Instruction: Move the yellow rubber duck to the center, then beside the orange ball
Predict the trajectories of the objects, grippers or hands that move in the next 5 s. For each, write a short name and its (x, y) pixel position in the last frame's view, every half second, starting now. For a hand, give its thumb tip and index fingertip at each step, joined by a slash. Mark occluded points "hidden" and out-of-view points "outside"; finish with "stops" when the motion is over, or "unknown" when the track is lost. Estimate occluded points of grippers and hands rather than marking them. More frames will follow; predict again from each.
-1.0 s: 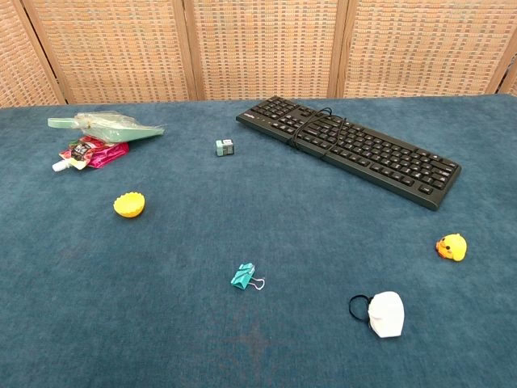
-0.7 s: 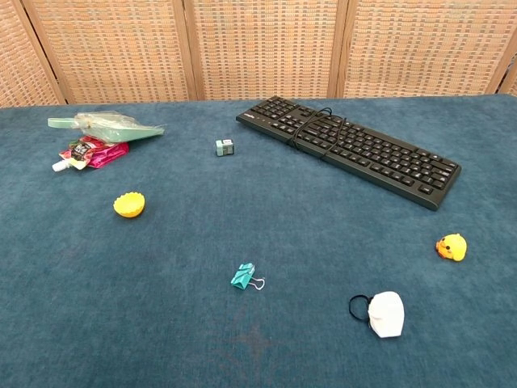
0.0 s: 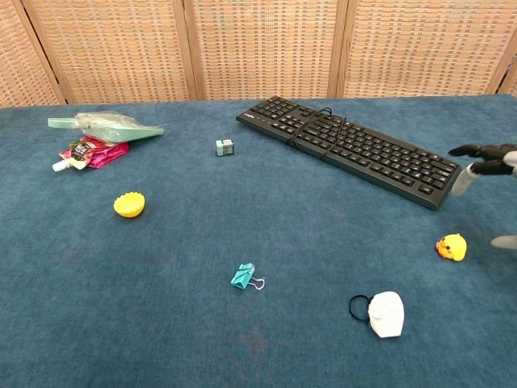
yellow rubber duck: (452, 247) (452, 247) (452, 247) (449, 245) (429, 225) (352, 185) (312, 202) (306, 225) stops
left robot hand: outside outside outside outside outside outside outside outside outside (58, 167)/(132, 82) (187, 203)/(270, 139)
right robot hand: (494, 242)/(456, 192) (472, 264)/(438, 226) (469, 259)/(444, 234) (463, 256)/(442, 232) (442, 237)/(421, 212) (365, 195)/(345, 174) (324, 211)/(304, 191) (319, 233)/(292, 210) (356, 207)/(317, 166) outside outside

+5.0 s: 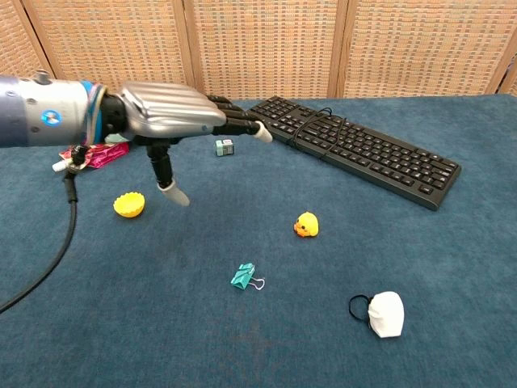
yellow rubber duck: (306, 225) (306, 225) (306, 225) (307, 224) (306, 217) (271, 181) (160, 148) (127, 175) (121, 192) (129, 197) (130, 200)
left robot hand: (187, 203)/(270, 139) (254, 228)/(313, 194) (277, 233)/(319, 207) (296, 235)/(321, 217) (301, 226)/(318, 212) (265, 191)/(283, 176) (154, 157)/(171, 141) (121, 185)/(137, 169) (117, 202)/(131, 186) (124, 206)/(138, 190) (118, 202)/(150, 166)

